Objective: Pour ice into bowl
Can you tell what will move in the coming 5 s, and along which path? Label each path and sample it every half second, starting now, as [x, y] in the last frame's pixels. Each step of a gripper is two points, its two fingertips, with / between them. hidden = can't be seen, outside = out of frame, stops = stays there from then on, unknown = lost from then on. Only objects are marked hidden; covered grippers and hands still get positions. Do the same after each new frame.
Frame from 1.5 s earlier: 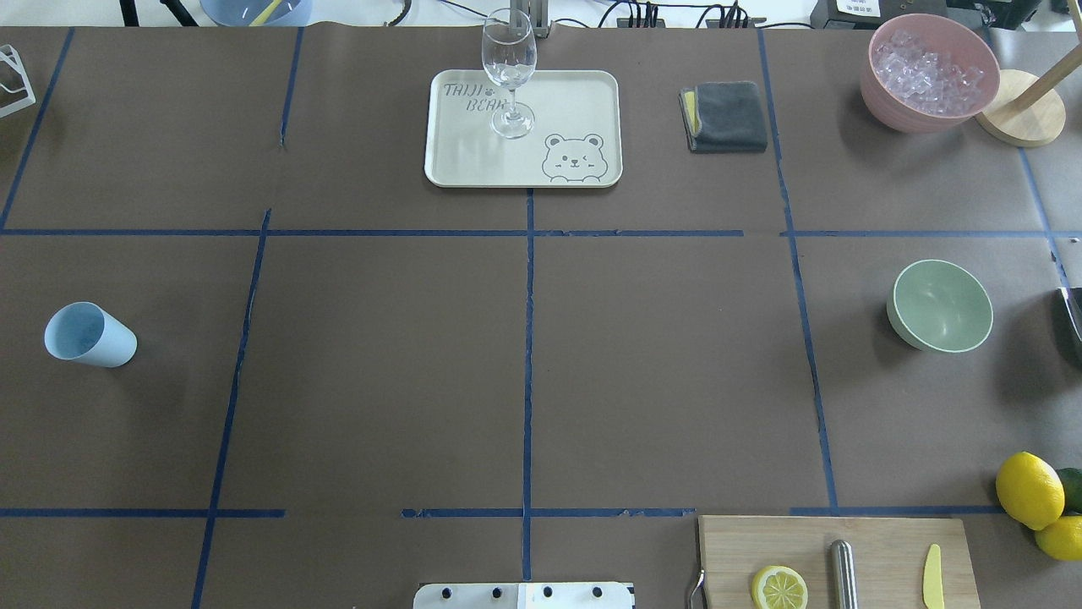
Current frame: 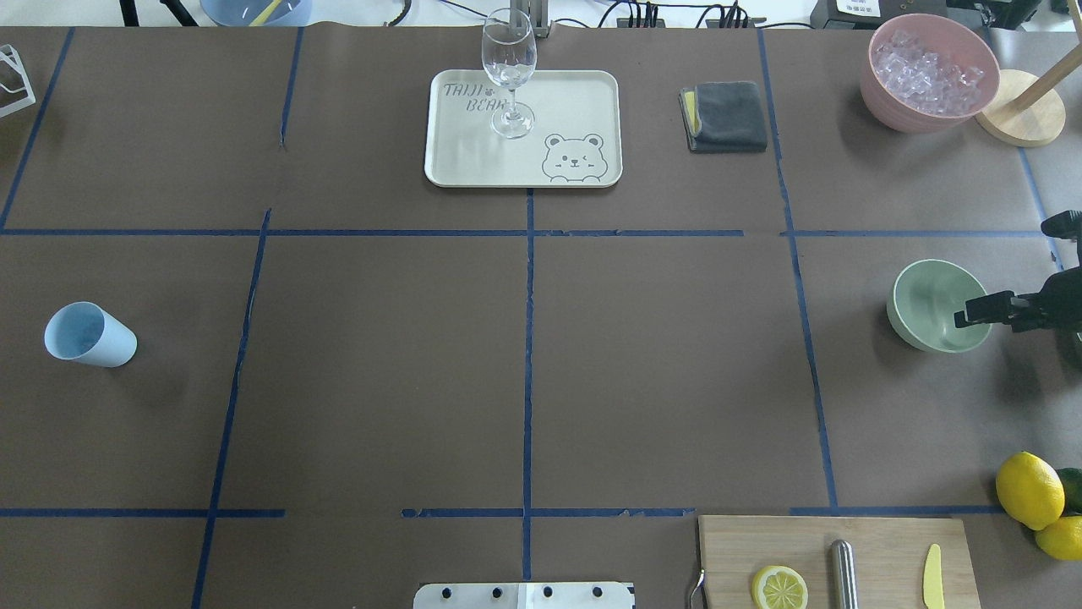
green bowl: [938, 306] [929, 283] [920, 260] [902, 230] [760, 203] [612, 210] [552, 230] [520, 251] [496, 272] [464, 291] [435, 310]
robot's left gripper: outside outside outside outside/[1, 277] outside/[50, 320] [23, 363]/[90, 363] [58, 362]/[123, 363] [53, 348]/[120, 349] [78, 347]/[143, 347] [79, 340]/[143, 339] [72, 328]/[134, 326]
robot's right gripper: [957, 320]/[1010, 324] [955, 324]/[984, 326] [961, 322]/[965, 322] [928, 249]/[932, 251] [749, 224]/[753, 226] [636, 240]/[640, 242] [585, 255]/[589, 257] [560, 276]/[565, 278] [547, 297]/[551, 298] [511, 313]/[515, 314] [486, 333]/[490, 334]

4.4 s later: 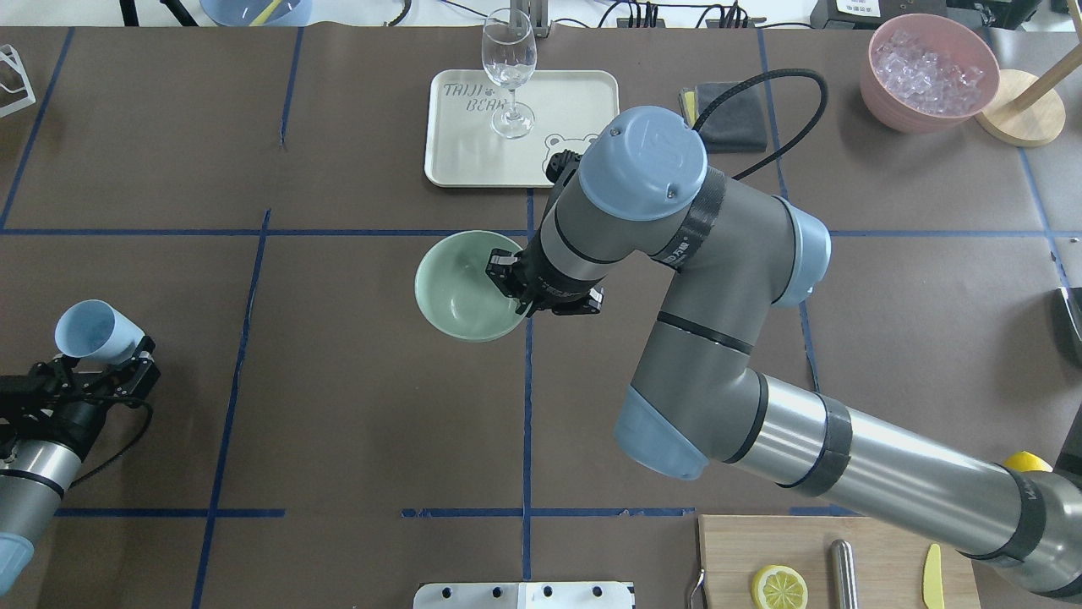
green bowl: [472, 286] [443, 305] [410, 325] [382, 340] [367, 343] stops
light blue cup: [100, 333] [93, 330] [85, 304] [76, 280] [73, 270] [107, 268] [179, 243] [229, 251] [278, 267] [282, 268] [273, 267]
pile of clear ice cubes: hidden hidden hidden hidden hidden hidden [193, 254] [227, 259] [273, 273] [300, 287] [333, 307]
robot's left gripper: [83, 343]/[147, 343] [69, 330]/[132, 328] [84, 312]/[133, 312] [72, 278]/[124, 280] [70, 270]/[122, 273] [106, 263]/[159, 272] [173, 235]/[228, 247] [211, 241]/[266, 256] [254, 251]/[300, 275] [259, 240]/[287, 271] [265, 234]/[274, 265]
robot's right gripper: [522, 308]/[526, 309] [489, 329]/[493, 330] [466, 343]/[470, 344] [429, 356]/[433, 357] [386, 345]/[421, 353] [414, 300]/[479, 320] [549, 276]/[612, 296] [567, 277]/[629, 296] stops

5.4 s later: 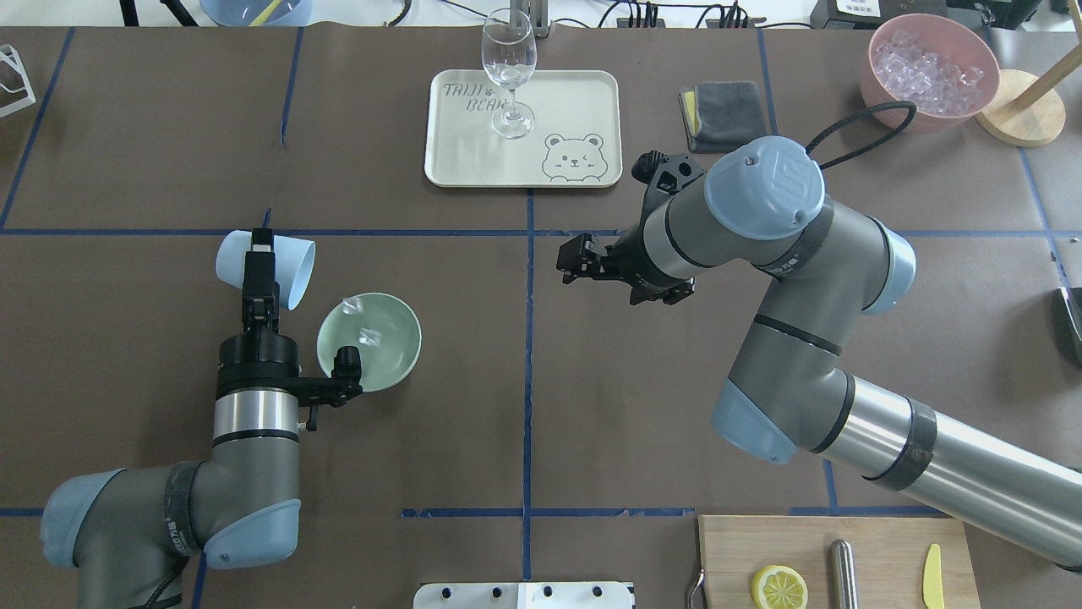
light blue cup: [265, 266] [260, 269] [259, 269] [265, 275] [248, 277] [223, 277] [153, 279] [62, 298] [23, 315] [25, 311] [27, 303]
pile of clear ice cubes: [358, 323] [370, 346] stops
single clear ice cube: [367, 337] [535, 372] [561, 374] stops
robot's left gripper: [265, 233]/[264, 263] [259, 235]/[256, 264] [259, 235]/[256, 265] [264, 240]/[264, 275] [265, 253]/[278, 296] [192, 252]/[225, 298] [113, 259]/[160, 299] [39, 276]/[91, 310] [14, 305]/[65, 330] [24, 301]/[73, 314] [21, 285]/[72, 293]
robot's right gripper: [567, 278]/[628, 297] [566, 279]/[627, 298] [565, 279]/[626, 298] [560, 278]/[622, 298] [553, 280]/[615, 300] [529, 290]/[592, 309] [510, 301]/[573, 320] [502, 306]/[566, 325] stops

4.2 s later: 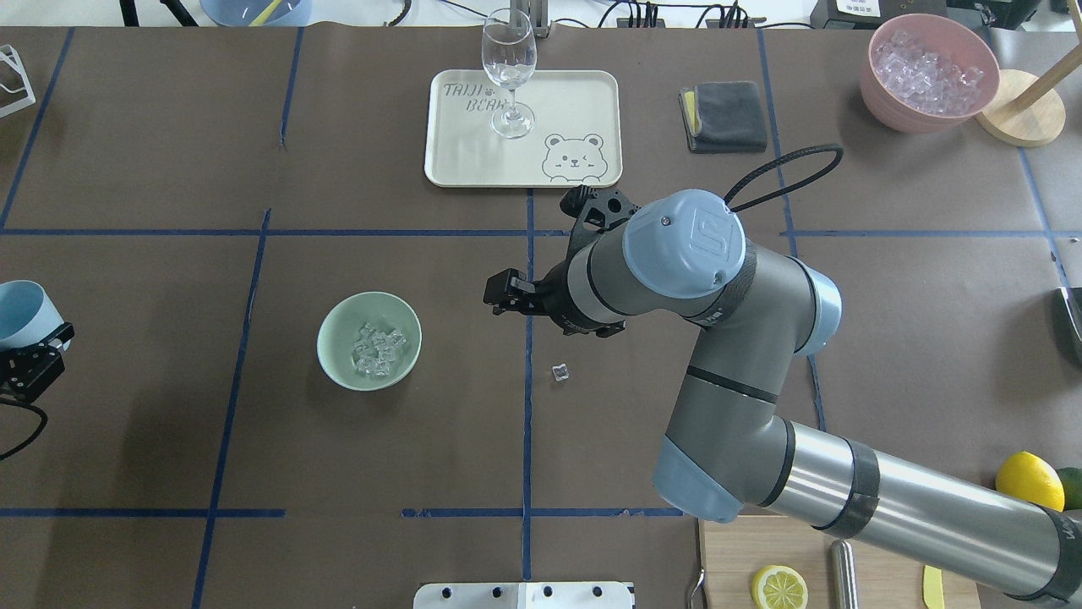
green bowl: [369, 342] [369, 342] [369, 342] [369, 342] [369, 342] [369, 342] [365, 336] [358, 322] [349, 300] [346, 285] [357, 274]
light blue cup: [24, 316] [26, 308] [28, 299] [31, 290] [40, 284] [47, 281] [53, 282] [56, 283] [63, 287] [75, 294] [81, 298]
pile of clear ice cubes: [377, 348] [377, 348] [377, 348] [377, 348] [377, 349] [377, 351] [373, 348] [367, 338] [357, 316] [353, 302] [364, 291]
robot's left gripper: [20, 308]/[69, 327] [21, 292]/[71, 302] [22, 287]/[72, 295] [29, 288]/[78, 293] [37, 280]/[88, 284] [48, 277]/[97, 280] [54, 276]/[104, 280] [52, 278]/[102, 281] [57, 284]/[107, 286] [67, 291]/[117, 292] [56, 295]/[123, 297]
robot's right gripper: [498, 308]/[562, 327] [497, 309]/[562, 328] [496, 314]/[561, 333] [461, 326]/[525, 343] [406, 317]/[471, 332] [392, 335]/[453, 347] [419, 347]/[424, 348] [408, 332]/[411, 333] [401, 312]/[404, 313] [399, 298]/[403, 299] [415, 287]/[418, 288]

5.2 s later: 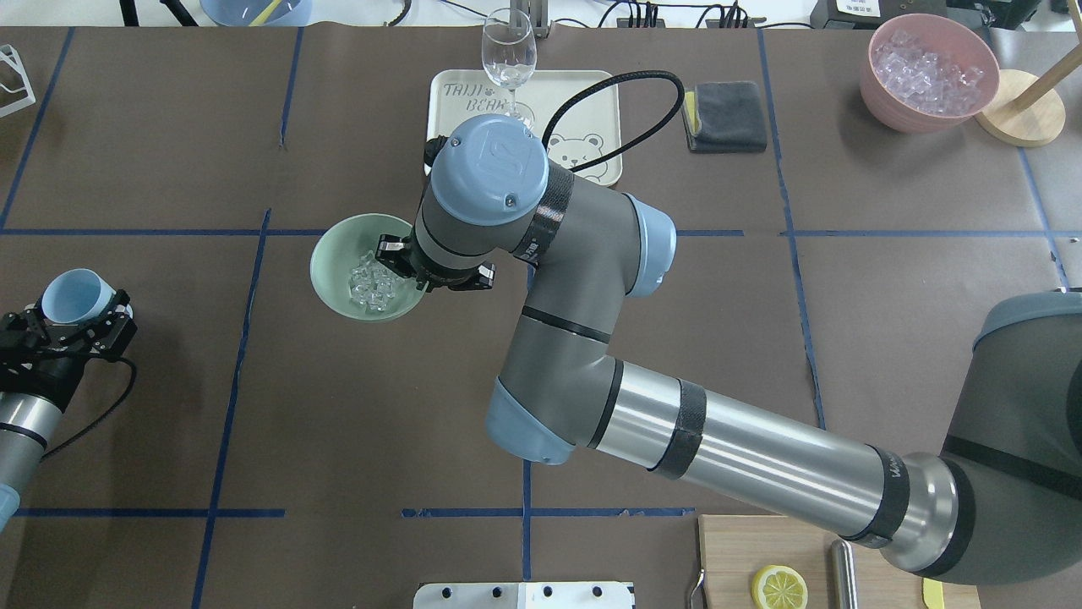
green bowl: [367, 267] [380, 267] [434, 283] [539, 302] [648, 306] [771, 304] [887, 306] [944, 314] [957, 321] stops
pile of clear ice cubes: [375, 284] [387, 284] [437, 300] [536, 315] [636, 318] [753, 316] [865, 318] [922, 325] [936, 331] stops
robot's left gripper: [55, 294]/[122, 296] [50, 292]/[118, 294] [39, 285]/[108, 288] [28, 257]/[101, 265] outside/[57, 213] outside outside outside outside outside outside
robot's right gripper: [422, 284]/[425, 285] [433, 284]/[436, 285] [484, 299]/[487, 300] [579, 314]/[583, 314] [692, 319]/[695, 320] [819, 310]/[822, 310] [910, 306]/[913, 306] [981, 318]/[983, 318] [981, 322]/[991, 322] [986, 317]/[1028, 316] [1069, 289]/outside

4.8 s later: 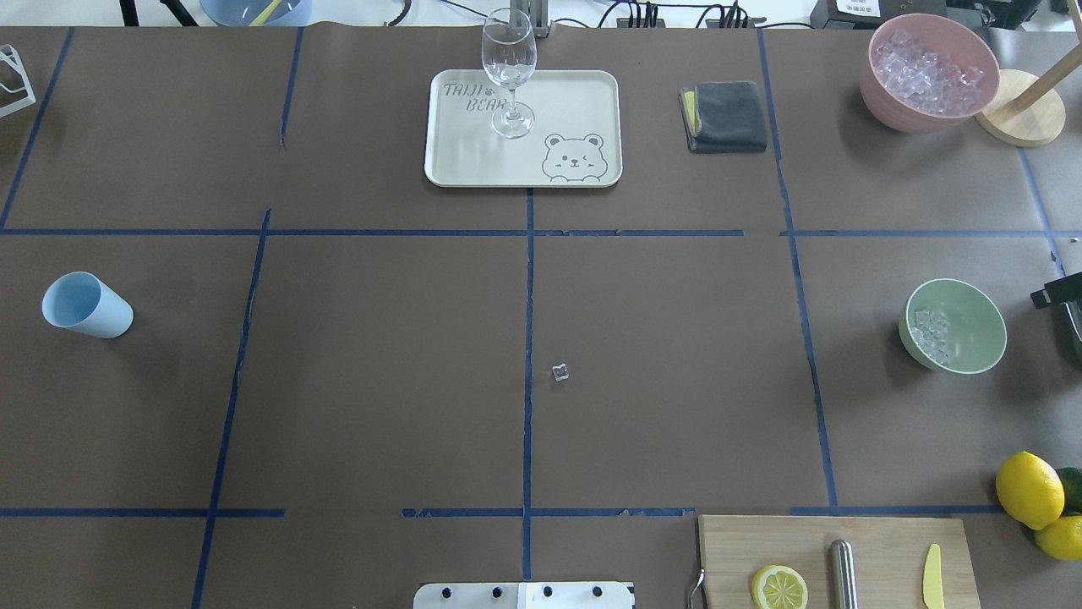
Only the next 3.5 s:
robot's right gripper: [1032, 302]/outside outside outside stops

